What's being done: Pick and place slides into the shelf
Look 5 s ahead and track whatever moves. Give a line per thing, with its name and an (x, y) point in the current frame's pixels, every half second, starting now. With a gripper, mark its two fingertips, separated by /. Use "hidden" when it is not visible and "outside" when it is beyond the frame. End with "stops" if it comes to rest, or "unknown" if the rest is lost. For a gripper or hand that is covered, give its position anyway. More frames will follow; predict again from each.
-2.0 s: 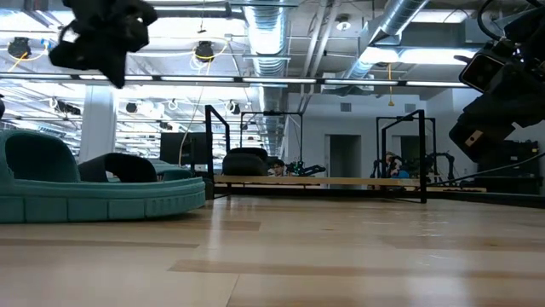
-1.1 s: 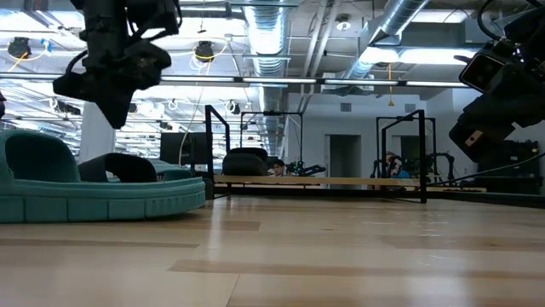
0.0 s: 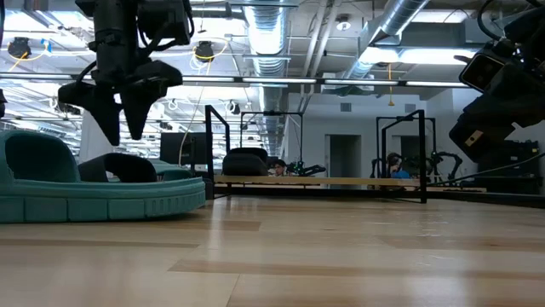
robot's left gripper: (118, 147)/(137, 143) (129, 143)/(148, 137) (125, 165)/(140, 164) (122, 171)/(132, 171) (136, 147)/(141, 147) (141, 148)/(149, 147) (153, 147)/(161, 145) (154, 147)/(161, 145) (171, 143)/(178, 142) (151, 167)/(158, 169) (146, 148)/(152, 151)

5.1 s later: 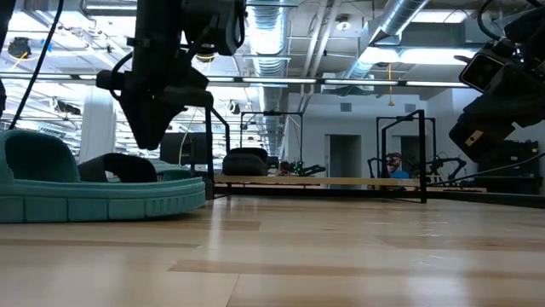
black slide sandal: (133, 182) (133, 182) (133, 182) (133, 182) (134, 183) (135, 183) (147, 183) (163, 183) (169, 182) stops
robot's left gripper: (141, 150)/(147, 152) (132, 151)/(138, 154) (124, 157)/(130, 161) (122, 162)/(128, 166) (114, 167)/(120, 171) (113, 171)/(114, 171) (118, 168)/(118, 168) (168, 164)/(168, 164) (192, 164)/(192, 164) (144, 134)/(144, 134) (88, 160)/(88, 160)

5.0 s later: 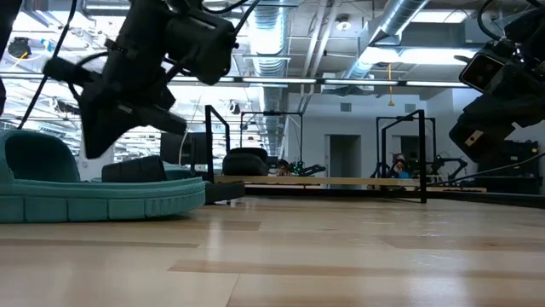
black slide sandal: (169, 182) (186, 182) (204, 182) (204, 182) (213, 182) (239, 185) (247, 187) stops
robot's left gripper: (88, 160)/(88, 160) (139, 176)/(139, 176) (180, 163)/(180, 163) (219, 146)/(219, 146) (222, 176)/(222, 176) (210, 186)/(210, 186) (197, 174)/(197, 174) (204, 111)/(204, 111) (210, 42)/(210, 42) outside outside

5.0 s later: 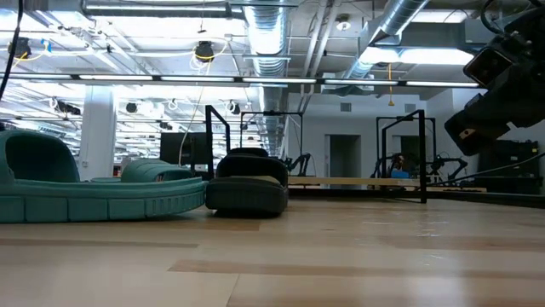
robot's left gripper: outside outside outside outside (221, 8)/(221, 8) outside outside (263, 57)/(263, 57) (247, 90)/(247, 90) (264, 84)/(264, 79) (270, 102)/(266, 90)
robot's right gripper: (466, 115)/(459, 121) (466, 113)/(459, 120) outside outside outside outside outside outside outside outside outside

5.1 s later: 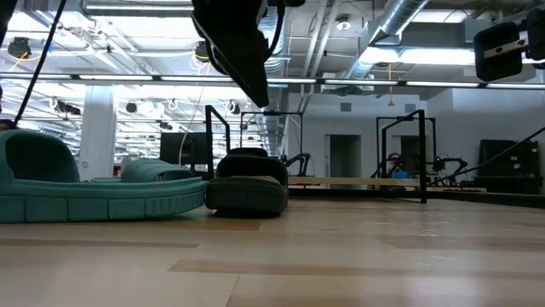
black slide sandal: (248, 187) (248, 187) (247, 187) (249, 186) (253, 180) (257, 174) (270, 152) (287, 107) (301, 73) (305, 68) (300, 76)
robot's left gripper: (266, 106)/(264, 95) (261, 137)/(257, 132) (258, 202)/(250, 204) (251, 209)/(246, 213) (248, 221)/(247, 222) (263, 194)/(263, 194) (285, 108)/(285, 108) (297, 35)/(297, 35) (307, 0)/(307, 0) (307, 20)/(307, 20) (305, 46)/(305, 46)

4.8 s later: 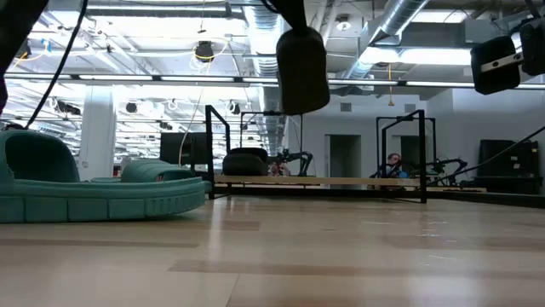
black slide sandal: (302, 72) (296, 82) (289, 87) (282, 90) (285, 115) (290, 134) (297, 139) (288, 157) (285, 160) stops
robot's left gripper: (305, 37)/(305, 37) (305, 52)/(305, 52) (301, 57)/(301, 57) (289, 63)/(289, 63) (298, 72)/(298, 72) (296, 115)/(296, 115) (303, 125)/(303, 125) (293, 142)/(293, 142) (292, 145)/(292, 145) (285, 154)/(285, 155) (287, 159)/(287, 160)

